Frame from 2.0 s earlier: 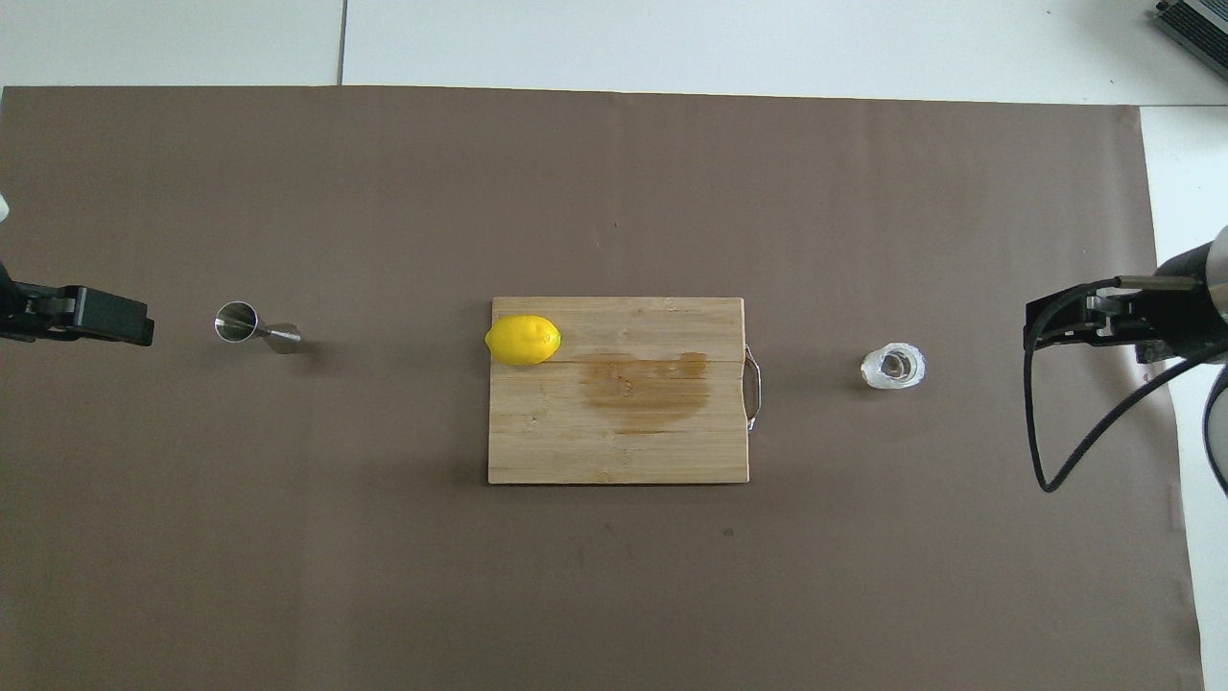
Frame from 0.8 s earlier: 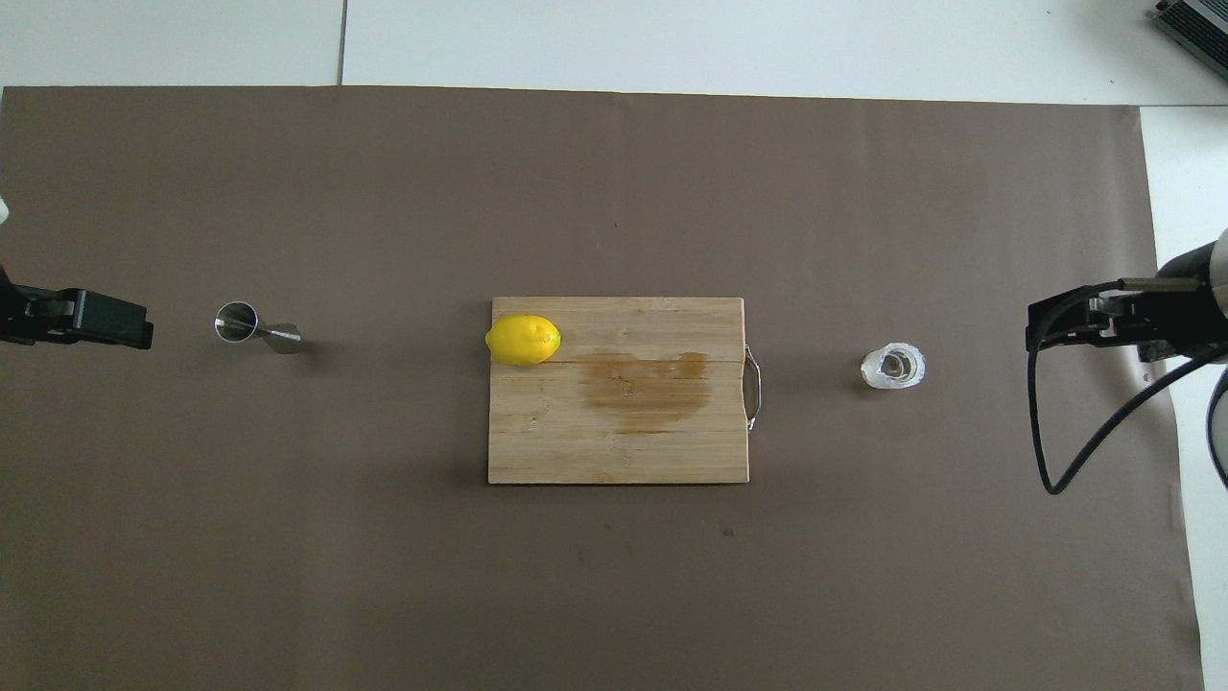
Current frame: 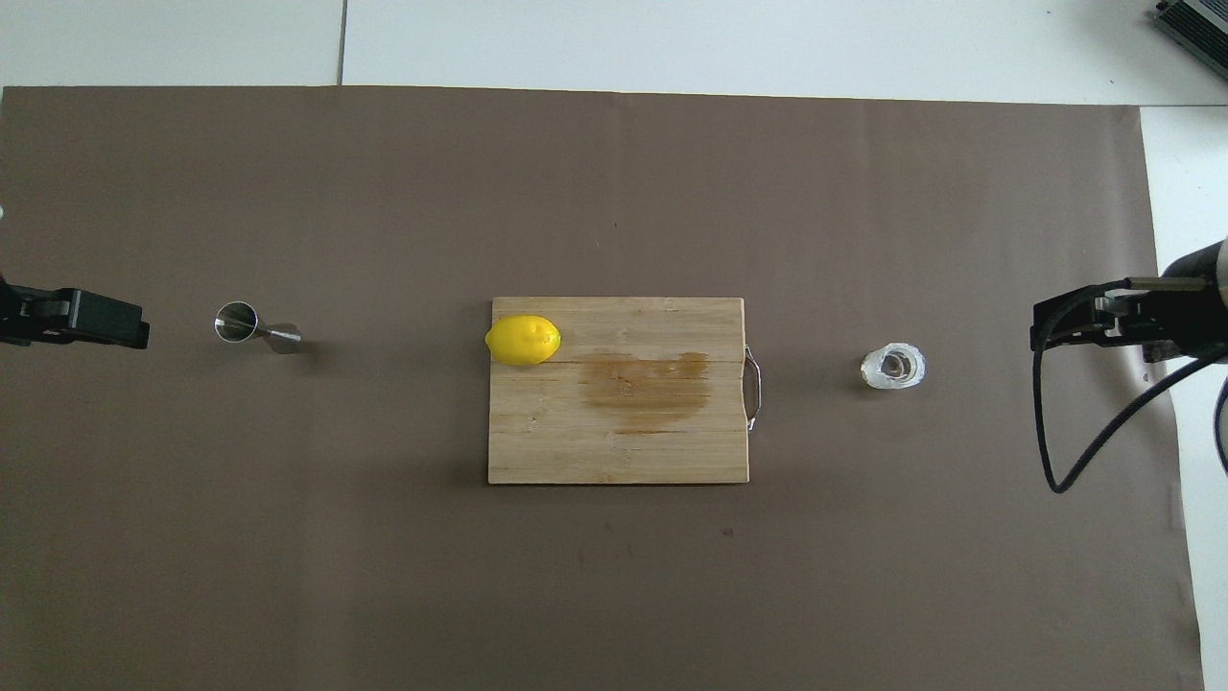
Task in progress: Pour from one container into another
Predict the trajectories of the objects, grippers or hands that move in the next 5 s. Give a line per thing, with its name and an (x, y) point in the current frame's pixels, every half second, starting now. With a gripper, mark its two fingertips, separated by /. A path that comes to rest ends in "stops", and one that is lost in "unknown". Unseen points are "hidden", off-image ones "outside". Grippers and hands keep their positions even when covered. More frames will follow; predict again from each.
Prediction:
robot's left gripper: (130, 330)/(22, 330) (170, 317)/(97, 338) (196, 314)/(151, 360) (214, 313)/(190, 388) (201, 298)/(190, 376) (196, 280)/(193, 358) (213, 281)/(212, 356) (232, 283)/(231, 357) (243, 284)/(240, 355) stops

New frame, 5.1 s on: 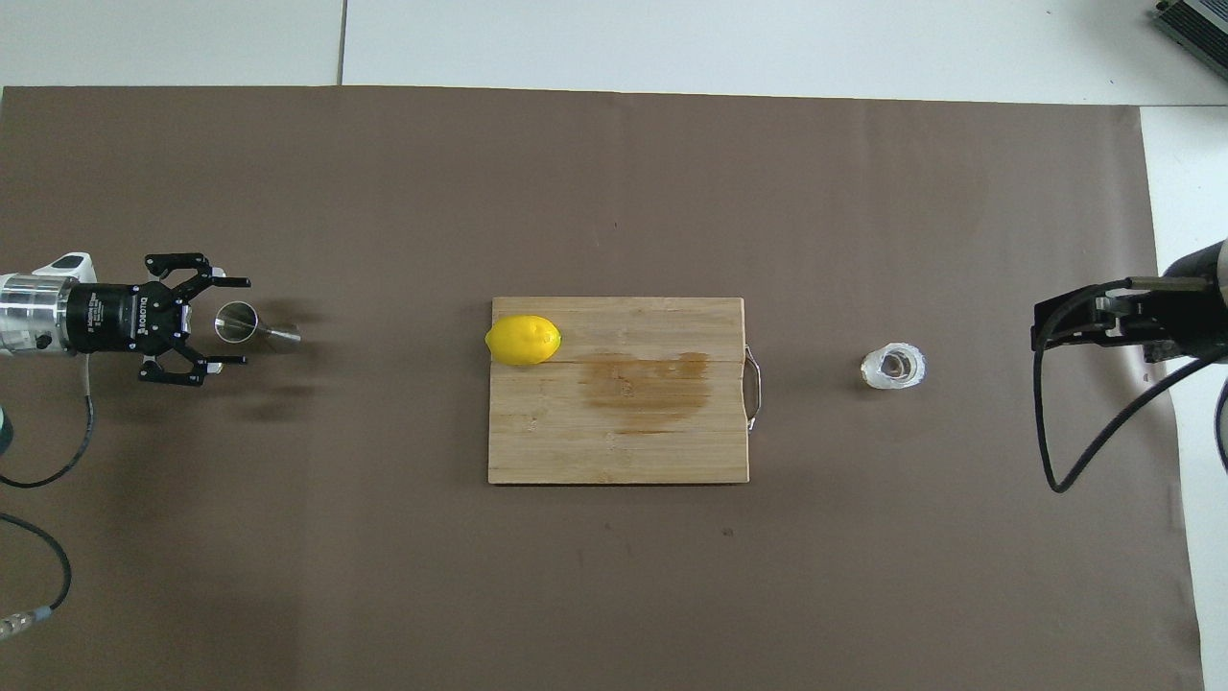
steel jigger: (255, 328) (255, 328) (272, 322) (299, 319) (425, 327) (527, 322) (610, 322) (650, 348) (691, 374) stops
robot's left gripper: (244, 284)/(242, 356) (256, 302)/(254, 338) (271, 299)/(269, 335) (346, 291)/(340, 330) (440, 305)/(430, 345) (552, 297)/(545, 337) (644, 305)/(644, 344) (690, 335)/(692, 373) (700, 350)/(702, 388) (697, 350)/(700, 387) (691, 341)/(695, 390)

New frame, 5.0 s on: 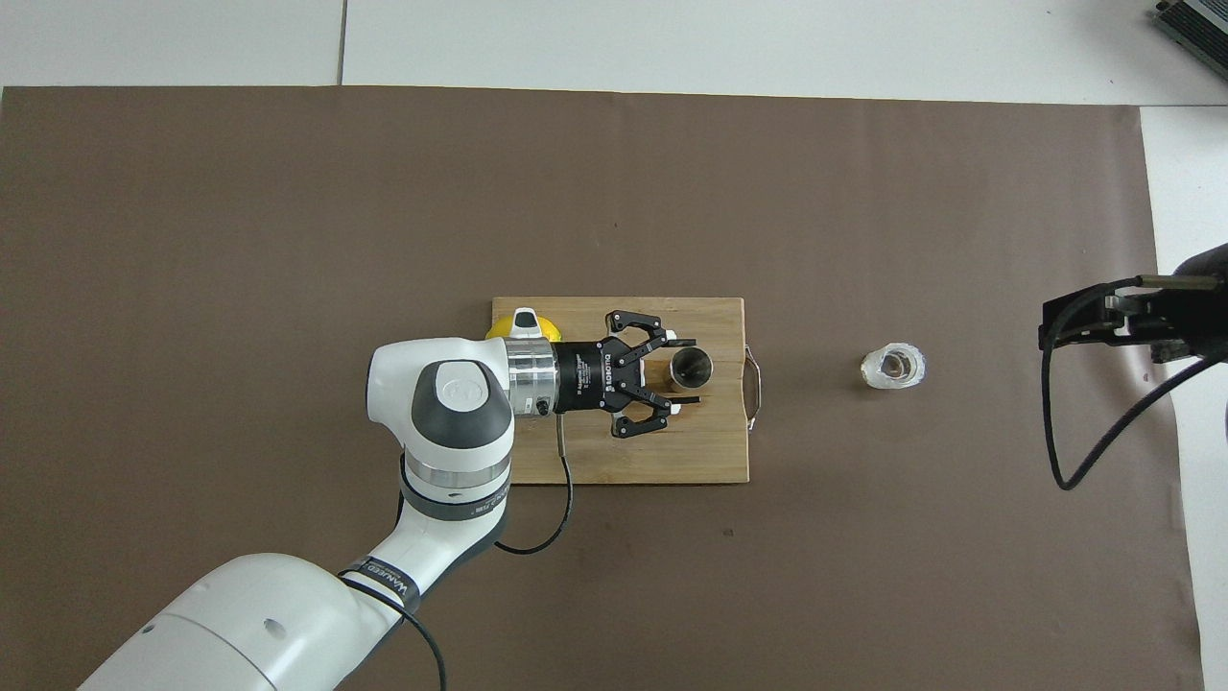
small clear glass: (892, 367) (892, 367) (892, 367) (892, 367) (892, 367) (892, 367) (892, 367) (892, 367) (892, 367) (892, 370) (875, 347)
robot's left gripper: (691, 341)/(695, 390) (664, 311)/(666, 385) (590, 283)/(568, 355) (497, 266)/(453, 328) (428, 267)/(357, 308) (304, 283)/(218, 305) (215, 304)/(115, 312) (161, 316)/(52, 326) (176, 308)/(68, 315) stops
robot's right gripper: (1150, 349)/(1045, 338) (1144, 336)/(1040, 327) (1086, 314)/(1004, 350) (1011, 297)/(969, 366) (953, 306)/(946, 378) (933, 331)/(942, 401) (899, 343)/(910, 408) (885, 341)/(897, 406) (876, 342)/(886, 406) (869, 355)/(874, 390) (853, 332)/(856, 368)

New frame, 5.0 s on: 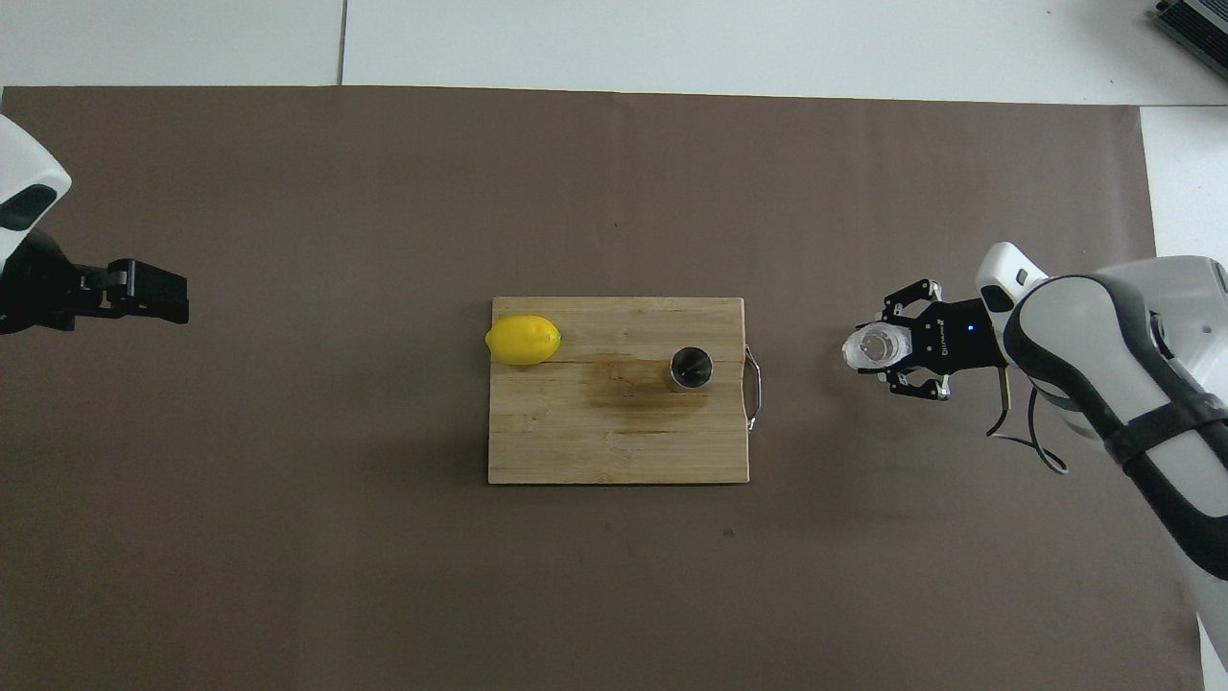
small clear glass: (875, 347) (844, 342) (804, 342) (762, 338) (735, 351) (725, 359) hidden hidden hidden (743, 336) (744, 335)
robot's right gripper: (853, 332)/(856, 368) (818, 327)/(818, 365) (787, 326)/(787, 365) (759, 323)/(756, 363) (741, 331)/(741, 373) (736, 332)/(741, 373) (736, 326)/(743, 367) (727, 319)/(737, 361) (718, 320)/(731, 361) (724, 316)/(738, 356) (726, 314)/(742, 353)

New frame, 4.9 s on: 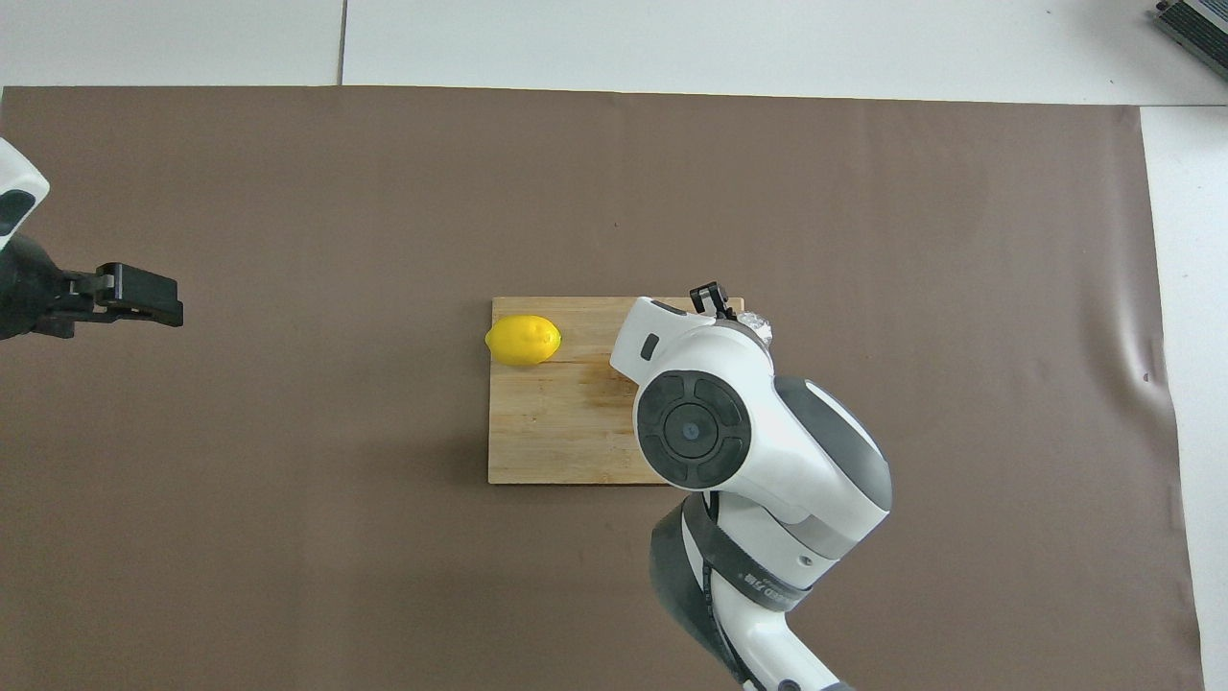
small clear glass: (743, 336) (746, 334) (746, 334) hidden hidden (812, 344) (825, 346) (866, 361) (888, 381) stops
robot's right gripper: (727, 314)/(742, 353) (726, 314)/(742, 353) (724, 318)/(737, 359) (725, 325)/(734, 367) (736, 326)/(741, 368) (784, 324)/(788, 365) (833, 336)/(837, 374) (853, 355)/(857, 392) (867, 368)/(873, 403) (874, 359)/(883, 412) (887, 344)/(896, 412)

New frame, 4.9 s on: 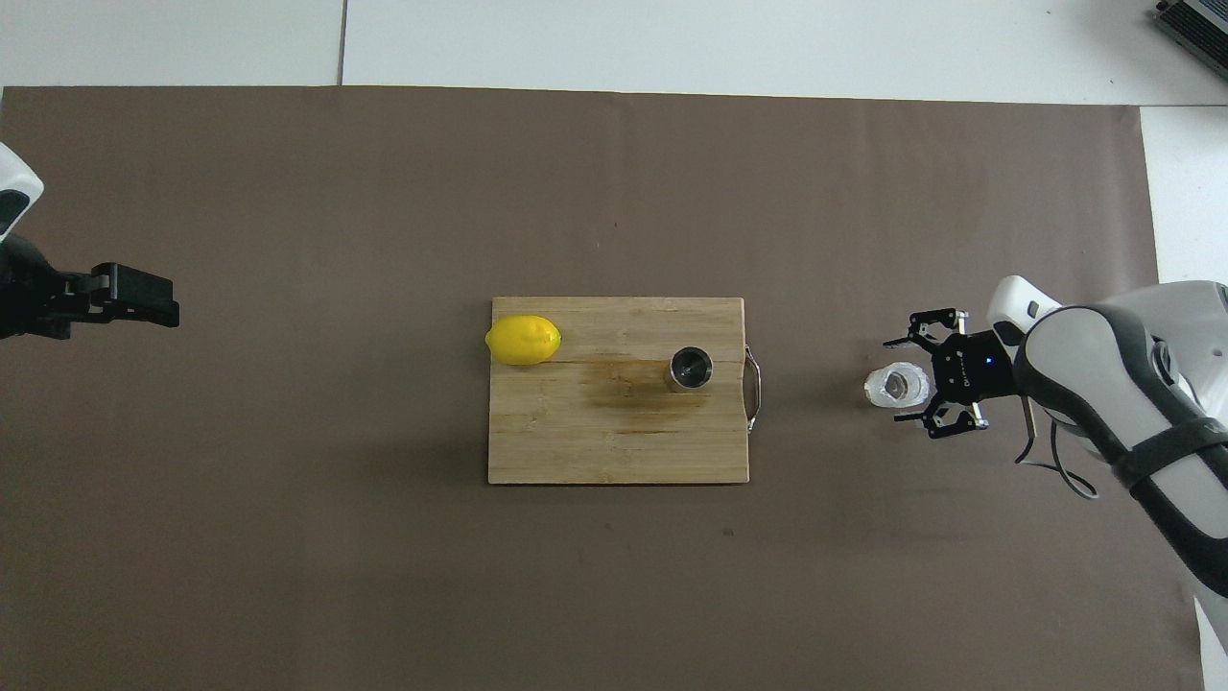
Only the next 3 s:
robot's right gripper: (881, 348)/(892, 414) (915, 330)/(911, 401) (976, 312)/(939, 378) (1086, 294)/(1003, 322) (1138, 301)/(1041, 296) (1156, 332)/(1054, 317) (1158, 341)/(1055, 326)

